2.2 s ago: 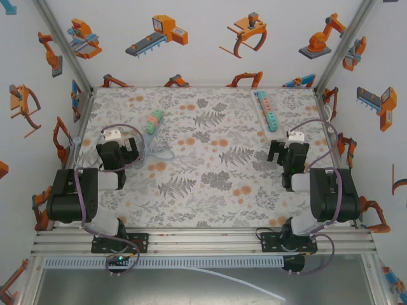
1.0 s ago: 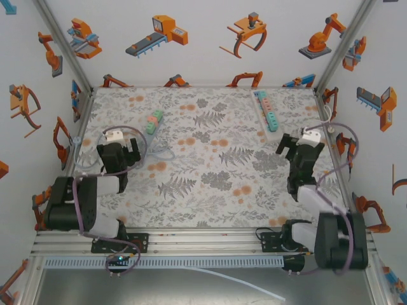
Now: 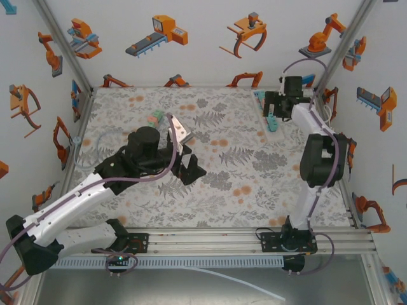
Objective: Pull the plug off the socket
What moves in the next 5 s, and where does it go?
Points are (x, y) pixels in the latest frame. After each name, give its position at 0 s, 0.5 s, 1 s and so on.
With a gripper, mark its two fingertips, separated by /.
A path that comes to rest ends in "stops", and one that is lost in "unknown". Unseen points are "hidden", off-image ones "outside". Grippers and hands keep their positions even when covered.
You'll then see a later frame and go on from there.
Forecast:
white power strip: (266, 115) (265, 117) (249, 133) (224, 170) (208, 182) (203, 184) stops
teal plug: (273, 125) (272, 128) (260, 143) (245, 174) (230, 181) (226, 181) stops
teal plug: (270, 117) hidden hidden hidden hidden hidden (216, 181) stops
pink plug: (265, 102) hidden (233, 129) (216, 161) (198, 178) (194, 180) stops
robot's left gripper: (194, 143)/(208, 164) (194, 153)/(203, 178) (178, 140)/(193, 160) (172, 139)/(189, 157) (169, 138)/(186, 154) (167, 137)/(185, 153) (152, 144)/(174, 149) (152, 169)/(169, 167) (157, 172)/(173, 170) (158, 177)/(171, 174) (160, 177)/(171, 175)
robot's right gripper: (267, 104)/(288, 106) (261, 114)/(275, 112) (244, 133)/(257, 127) (222, 173)/(229, 159) (208, 191)/(209, 174) (204, 193)/(207, 171) (218, 181)/(224, 158) (219, 188)/(222, 171) (217, 184)/(219, 173) stops

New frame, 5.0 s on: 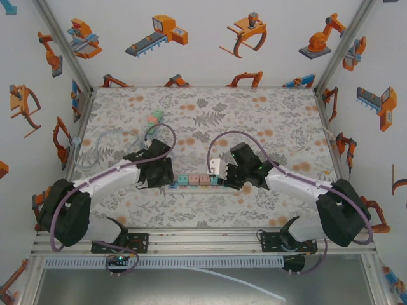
teal plug: (226, 181) (226, 181) (224, 175) (223, 168) (224, 173) (226, 185) (229, 198) (230, 203) stops
robot's left gripper: (160, 177)/(171, 175) (160, 176)/(171, 175) (159, 176)/(171, 175) (156, 175)/(169, 174) (147, 158)/(167, 157) (169, 160)/(180, 179) (182, 167)/(189, 189) (181, 166)/(189, 187) (164, 153)/(182, 168) (145, 156)/(167, 161) (144, 165)/(166, 165)
robot's right gripper: (217, 183)/(218, 175) (217, 183)/(218, 175) (217, 182)/(218, 175) (217, 176)/(218, 168) (219, 154)/(225, 150) (232, 175)/(237, 177) (230, 192)/(236, 195) (229, 190)/(239, 194) (239, 181)/(250, 184) (230, 168)/(244, 158) (210, 187)/(212, 169)

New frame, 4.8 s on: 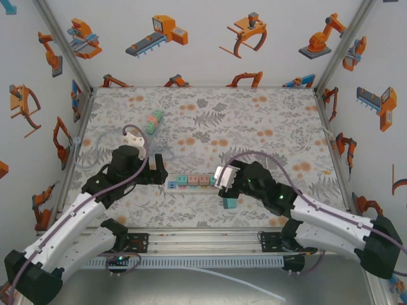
teal plug: (216, 181) hidden hidden hidden hidden hidden (214, 173) (217, 155) (231, 169) (248, 191) (245, 203)
robot's left gripper: (143, 162)/(165, 163) (147, 167)/(167, 166) (158, 173)/(170, 172) (164, 174)/(172, 174) (162, 175)/(170, 174) (163, 175)/(171, 174) (161, 175)/(171, 174) (154, 170)/(167, 169) (162, 153)/(176, 158) (185, 163)/(192, 183) (188, 165)/(194, 186)
robot's right gripper: (216, 182)/(223, 165) (207, 187)/(209, 172) (204, 184)/(206, 174) (203, 182)/(205, 173) (203, 181)/(205, 174) (203, 182)/(205, 174) (203, 176)/(204, 169) (208, 151)/(212, 144) (242, 147)/(249, 146) (253, 176)/(258, 178) (250, 189)/(255, 192)

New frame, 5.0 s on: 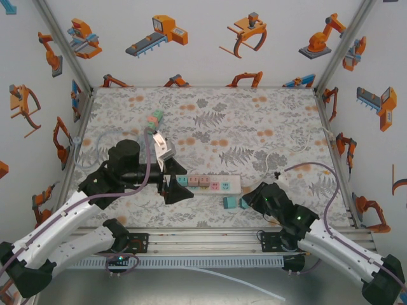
pink plug: (204, 181) (204, 181) (204, 181) (204, 181) (204, 181) (204, 181) (204, 181) (204, 181) (204, 180) (204, 174) (203, 161)
robot's left gripper: (188, 165)/(194, 186) (188, 162)/(195, 183) (166, 153)/(184, 167) (149, 153)/(172, 162) (143, 154)/(167, 159) (144, 162)/(167, 161) (148, 173)/(169, 170) (152, 180)/(168, 177) (153, 180)/(169, 177) (153, 180)/(169, 176) (147, 169)/(165, 166)
robot's right gripper: (250, 189)/(255, 192) (246, 188)/(253, 193) (250, 185)/(258, 191) (251, 160)/(261, 162) (221, 153)/(234, 140) (198, 178)/(200, 161) (197, 185)/(198, 174) (195, 181)/(196, 175) (195, 181)/(196, 174) (194, 176)/(195, 169) (200, 159)/(203, 151)

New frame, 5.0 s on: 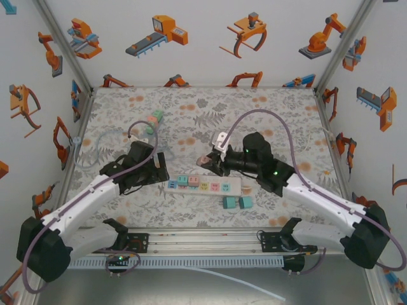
pink plug: (203, 161) (240, 163) (257, 180) (259, 192) (259, 200) stops
robot's left gripper: (147, 170)/(165, 167) (160, 157)/(176, 163) (178, 167)/(186, 185) (180, 168)/(187, 187) (180, 167)/(188, 186) (173, 165)/(187, 180) (150, 160)/(172, 165) (142, 159)/(165, 158) (145, 161)/(167, 159) (148, 169)/(170, 166) (152, 178)/(168, 175)
robot's right gripper: (199, 159)/(202, 152) (242, 153)/(248, 152) (263, 169)/(267, 173) (265, 188)/(269, 193) (264, 188)/(270, 196) (276, 188)/(283, 198) (275, 158)/(283, 163) (234, 163)/(244, 156) (197, 174)/(203, 160) (186, 182)/(188, 168) (186, 185)/(187, 175)

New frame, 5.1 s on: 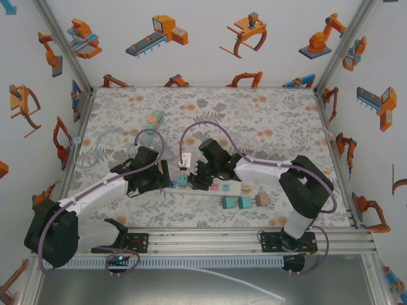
pink plug: (193, 181) (193, 181) (193, 180) (192, 176) (192, 164) (207, 159) (207, 194) (211, 200) (208, 199) (209, 201) (212, 200)
robot's left gripper: (153, 179)/(168, 175) (155, 179)/(170, 177) (156, 179)/(170, 176) (156, 178)/(170, 176) (151, 177)/(168, 174) (152, 162)/(171, 164) (163, 161)/(179, 173) (179, 175)/(186, 194) (182, 176)/(187, 196) (179, 173)/(187, 192) (175, 168)/(186, 187)
robot's right gripper: (186, 184)/(187, 175) (185, 183)/(185, 176) (185, 182)/(186, 175) (184, 177)/(185, 170) (183, 161)/(186, 154) (214, 144)/(219, 144) (210, 182)/(215, 185) (218, 189)/(222, 194) (212, 188)/(217, 194) (215, 189)/(221, 196) (225, 184)/(231, 192)

